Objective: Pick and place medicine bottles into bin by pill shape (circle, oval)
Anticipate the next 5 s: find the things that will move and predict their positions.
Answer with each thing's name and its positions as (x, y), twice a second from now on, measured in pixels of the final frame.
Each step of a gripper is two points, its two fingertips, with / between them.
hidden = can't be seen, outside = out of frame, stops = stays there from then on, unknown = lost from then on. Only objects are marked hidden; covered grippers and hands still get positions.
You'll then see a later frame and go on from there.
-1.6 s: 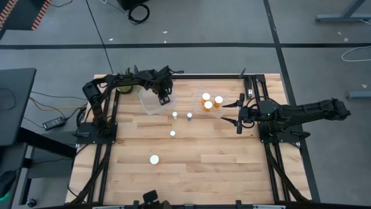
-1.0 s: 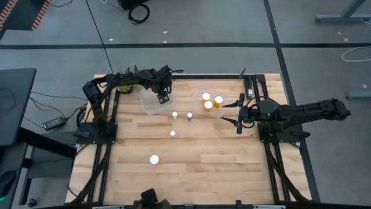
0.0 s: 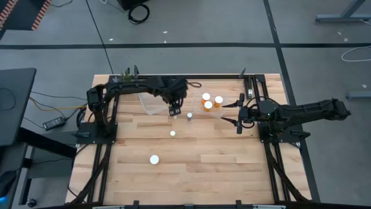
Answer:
robot's left gripper: (175, 99)/(178, 107) (176, 108)/(178, 115) (176, 109)/(178, 117) (175, 112)/(177, 119) (176, 113)/(177, 118) (175, 112)/(176, 117) (174, 109)/(175, 114) (165, 102)/(166, 107) (167, 88)/(168, 92) (168, 96)/(169, 100) (169, 97)/(170, 101)

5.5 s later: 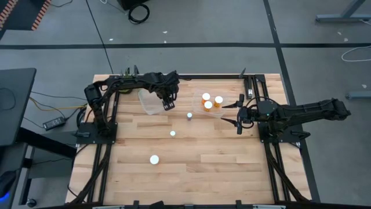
robot's left gripper: (168, 96)/(171, 102) (173, 92)/(175, 99) (184, 104)/(185, 112) (189, 111)/(192, 120) (190, 113)/(192, 121) (189, 115)/(190, 119) (179, 110)/(180, 114) (161, 100)/(163, 104) (149, 97)/(151, 101) stops

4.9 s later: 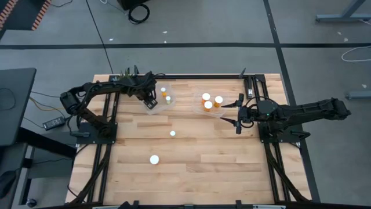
robot's left gripper: (147, 96)/(151, 100) (151, 92)/(155, 98) (166, 115)/(167, 123) (167, 126)/(167, 135) (175, 130)/(175, 139) (175, 131)/(175, 137) (171, 127)/(171, 132) (164, 112)/(165, 117) (159, 99)/(160, 104) (157, 96)/(159, 101) (160, 96)/(161, 101)

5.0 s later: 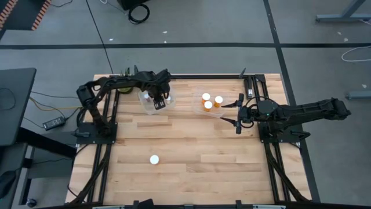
robot's left gripper: (160, 96)/(161, 101) (159, 95)/(161, 101) (156, 96)/(159, 103) (163, 130)/(166, 137) (153, 152)/(158, 160) (143, 160)/(149, 168) (148, 159)/(154, 169) (154, 156)/(159, 163) (162, 149)/(166, 157) (178, 130)/(181, 137) (191, 114)/(193, 121)

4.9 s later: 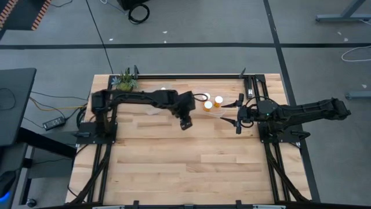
robot's left gripper: (188, 115)/(190, 122) (195, 117)/(196, 124) (194, 119)/(195, 127) (191, 120)/(191, 128) (189, 120)/(189, 128) (192, 118)/(192, 127) (189, 121)/(189, 130) (187, 117)/(189, 129) (183, 116)/(185, 130) (168, 125)/(170, 139) (157, 125)/(161, 139)
robot's right gripper: (220, 118)/(221, 107) (220, 116)/(221, 106) (220, 116)/(221, 106) (220, 117)/(221, 106) (220, 116)/(221, 106) (220, 116)/(221, 106) (220, 116)/(221, 106) (220, 116)/(221, 106) (220, 125)/(219, 114) (208, 127)/(207, 117) (191, 129)/(190, 119)

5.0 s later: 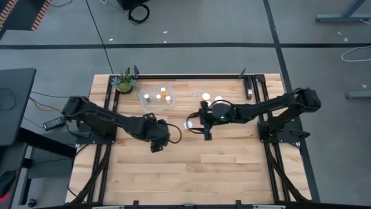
robot's left gripper: (157, 125)/(161, 139) (150, 122)/(154, 135) (150, 120)/(152, 134) (147, 120)/(149, 134) (146, 120)/(147, 134) (147, 122)/(148, 135) (149, 126)/(148, 140) stops
robot's right gripper: (191, 129)/(190, 119) (181, 126)/(180, 116) (176, 127)/(176, 117) (182, 133)/(181, 123) (184, 132)/(184, 122) (185, 131)/(184, 122) (186, 129)/(185, 120) (187, 130)/(187, 121) (187, 124)/(188, 116) (188, 111)/(190, 103) (196, 96)/(200, 88)

